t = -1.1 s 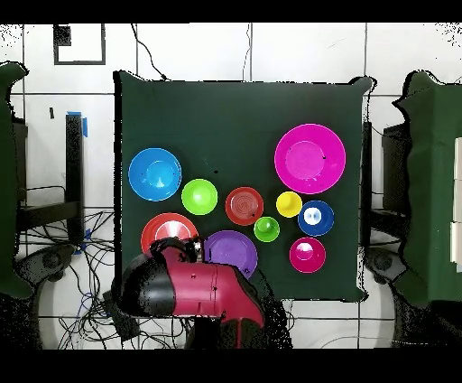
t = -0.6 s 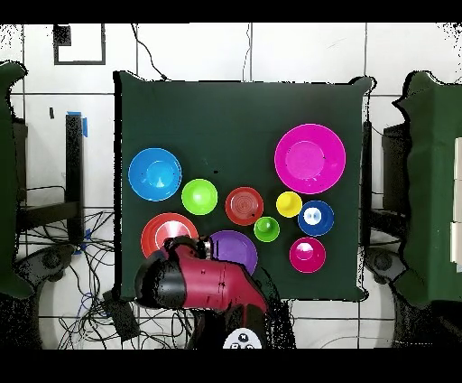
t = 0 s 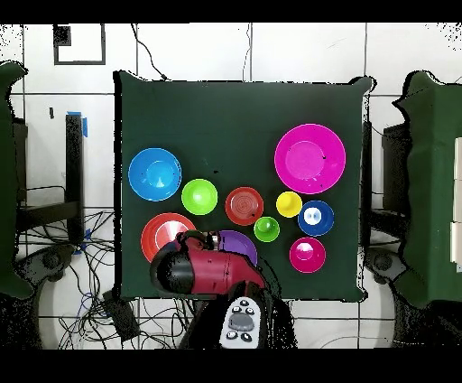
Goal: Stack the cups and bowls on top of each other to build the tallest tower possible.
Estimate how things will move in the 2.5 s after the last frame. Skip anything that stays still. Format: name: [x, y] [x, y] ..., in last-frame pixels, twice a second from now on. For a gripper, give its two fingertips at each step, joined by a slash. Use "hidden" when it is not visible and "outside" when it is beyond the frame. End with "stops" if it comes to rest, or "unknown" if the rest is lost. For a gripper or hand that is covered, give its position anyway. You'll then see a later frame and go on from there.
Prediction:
gripper: [190, 237]/[205, 236] [198, 230]/[212, 229] [197, 230]/[210, 229] [195, 231]/[208, 230] [195, 231]/[208, 230] [195, 226]/[208, 226]

